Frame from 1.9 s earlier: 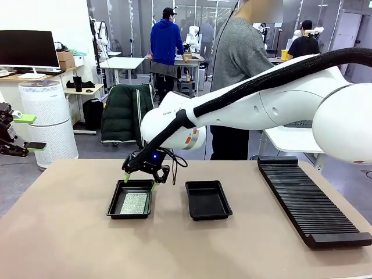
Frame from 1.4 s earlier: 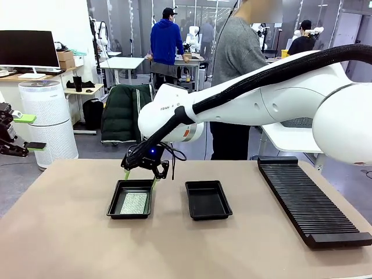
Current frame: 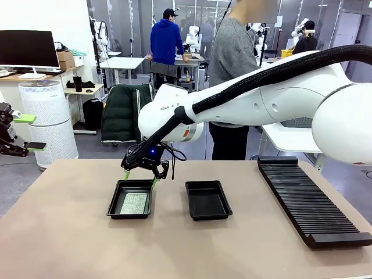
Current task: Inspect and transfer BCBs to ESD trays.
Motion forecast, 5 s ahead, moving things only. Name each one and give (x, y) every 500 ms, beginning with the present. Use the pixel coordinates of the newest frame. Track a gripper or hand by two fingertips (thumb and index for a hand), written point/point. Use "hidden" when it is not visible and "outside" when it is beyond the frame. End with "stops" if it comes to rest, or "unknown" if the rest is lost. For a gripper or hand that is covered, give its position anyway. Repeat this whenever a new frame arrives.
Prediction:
robot's left gripper: (35, 121)/(46, 146) (41, 119)/(49, 144) (64, 114)/(64, 138) (90, 131)/(79, 151) (107, 149)/(90, 163) (119, 166)/(97, 174) (124, 176)/(101, 179) (128, 183)/(104, 185) (130, 189)/(107, 192) (126, 194)/(106, 195) (124, 198)/(111, 199)
robot's right gripper: (151, 185)/(127, 178) (150, 183)/(126, 174) (160, 177)/(136, 165) (170, 171)/(149, 155) (178, 171)/(159, 152) (190, 176)/(171, 158) stops

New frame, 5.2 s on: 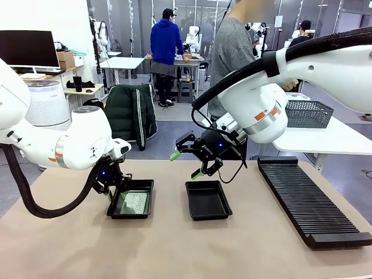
black plastic tray: (131, 199) (131, 199) (131, 199) (131, 199) (126, 198) (104, 197) (80, 198) (54, 200) (43, 203) stops
green circuit board: (134, 204) (134, 204) (134, 204) (133, 204) (128, 203) (107, 202) (85, 203) (60, 206) (48, 208) stops
robot's left gripper: (124, 198)/(112, 199) (119, 198)/(114, 198) (116, 197)/(116, 197) (117, 197)/(116, 197) (112, 197)/(111, 197) (90, 196)/(89, 196) (67, 195)/(66, 195) (41, 198)/(40, 198) (28, 201)/(27, 201) (35, 200)/(19, 200) (39, 194)/(14, 195)

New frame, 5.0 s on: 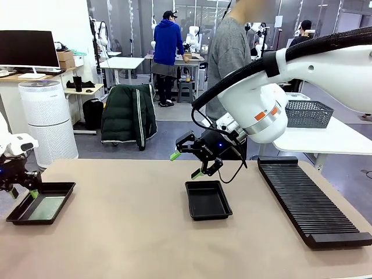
green circuit board: hidden hidden hidden (306, 133) (305, 147) (304, 171) (303, 185) stops
hand on the left: outside outside outside (225, 108)/(227, 115) (225, 109)/(227, 115) (225, 110)/(227, 117) (225, 110)/(226, 117) (224, 109)/(225, 115) (221, 105)/(223, 111) (230, 113)/(231, 117) (250, 105)/(250, 109)
hand on the right: outside outside outside (307, 123)/(312, 127) (306, 137)/(310, 141) (304, 160)/(307, 164) (305, 171)/(309, 177) (309, 165)/(316, 172) (279, 135)/(283, 140) (261, 124)/(265, 129) (260, 116)/(263, 119)
robot's left gripper: (39, 194)/(14, 195) (35, 182)/(7, 183) (30, 169)/(1, 169) stops
robot's right gripper: (191, 177)/(172, 159) (191, 177)/(172, 159) (191, 177)/(172, 159) (191, 177)/(172, 159) (191, 177)/(172, 159) (191, 177)/(172, 159) (191, 177)/(172, 159) (191, 172)/(172, 154) (200, 161)/(178, 145) (217, 141)/(192, 128) (252, 122)/(225, 118)

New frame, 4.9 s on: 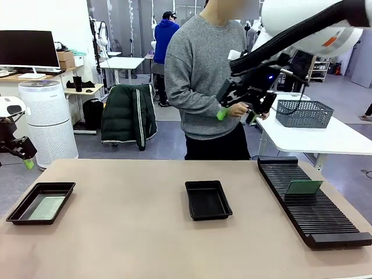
hand on the left: (247, 106)/(248, 110) (260, 99)/(260, 104) (280, 87)/(282, 90) (302, 100)/(306, 103) (304, 109)/(308, 113) (302, 112)/(307, 115) (308, 107)/(312, 110) (306, 96)/(310, 99) (298, 81)/(301, 85) (296, 77)/(299, 81) (281, 89)/(282, 91)
hand on the right: (260, 116)/(263, 119) outside (250, 107)/(249, 112) (253, 103)/(252, 108) outside outside outside outside outside outside (285, 84)/(301, 73)
robot's right gripper: (244, 124)/(218, 118) (280, 111)/(260, 117) (317, 107)/(310, 120) (340, 108)/(351, 125) (342, 107)/(358, 125) (340, 109)/(356, 126) (329, 129)/(346, 148) (316, 147)/(330, 167) (312, 156)/(325, 176) (310, 164)/(323, 184) (304, 168)/(315, 187)

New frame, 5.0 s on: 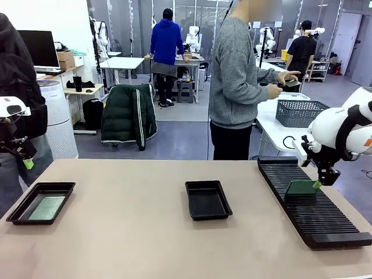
green circuit board: (304, 187) (304, 187) (304, 187) (304, 187) (304, 187) (303, 186) (302, 187) (303, 186) (309, 179) (317, 166) (328, 151)
hand on the left: (281, 89)/(282, 91) (280, 91)/(279, 94) (281, 91)/(279, 94) (285, 85)/(287, 90) (293, 76)/(298, 84) (300, 78)/(299, 83) (300, 80)/(298, 84) (300, 80)/(298, 84) (300, 80)/(298, 84) (300, 79)/(298, 84) (301, 75)/(302, 83)
hand on the right: (285, 84)/(301, 73) (286, 84)/(302, 72) (286, 84)/(301, 73) (286, 82)/(298, 72) (283, 80)/(290, 75) (277, 82)/(281, 80) (270, 83)/(273, 82) stops
robot's right gripper: (304, 168)/(315, 187) (303, 170)/(312, 186) (301, 174)/(309, 187) (304, 179)/(308, 186) (303, 180)/(306, 184) (304, 182)/(304, 183) (304, 183)/(304, 183) (304, 182)/(304, 183) (309, 176)/(309, 176) (317, 162)/(317, 162) (328, 146)/(328, 147)

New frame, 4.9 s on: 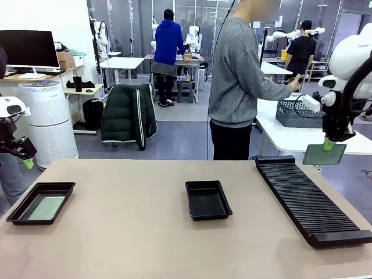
green circuit board: (324, 155) (343, 135) (346, 124) (347, 122) (333, 124) (319, 127) (305, 129) (260, 137) (225, 152) (214, 165) (208, 176)
hand on the left: (299, 75)/(301, 84) (306, 76)/(308, 80) (297, 76)/(301, 82) (299, 74)/(302, 80) (293, 78)/(296, 83) (288, 82)/(290, 86) (282, 85)/(284, 89) (277, 87)/(278, 90) outside outside outside
hand on the right: (270, 82)/(273, 81) outside outside outside outside outside (287, 85)/(299, 73) outside outside outside outside
robot's right gripper: (325, 150)/(325, 151) (345, 129)/(345, 129) (349, 117)/(350, 118) (350, 116)/(350, 116) (350, 116)/(350, 116) (345, 114)/(345, 114) (311, 121)/(311, 121) (262, 129)/(261, 129) (228, 145)/(228, 145) (215, 163)/(214, 163) (209, 173)/(209, 173)

